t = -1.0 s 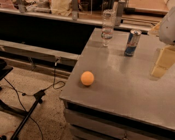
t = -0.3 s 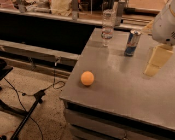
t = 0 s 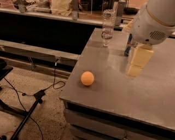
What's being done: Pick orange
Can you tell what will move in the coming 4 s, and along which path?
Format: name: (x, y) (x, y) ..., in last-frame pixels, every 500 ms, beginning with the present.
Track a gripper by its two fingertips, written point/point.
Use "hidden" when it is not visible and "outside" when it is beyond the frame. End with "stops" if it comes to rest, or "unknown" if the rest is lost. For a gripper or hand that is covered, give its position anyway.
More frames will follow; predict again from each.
orange: (87, 78) (87, 78) (87, 78) (87, 78) (87, 78) (87, 78) (87, 75) (88, 71) (92, 66)
robot gripper with yellow fingers: (131, 78)/(122, 31) (109, 82)/(100, 37) (103, 83)/(94, 38) (93, 86)/(86, 48) (88, 89)/(83, 56) (87, 90)/(83, 60) (86, 84)/(84, 65) (86, 77)/(85, 65) (90, 72)/(89, 60)

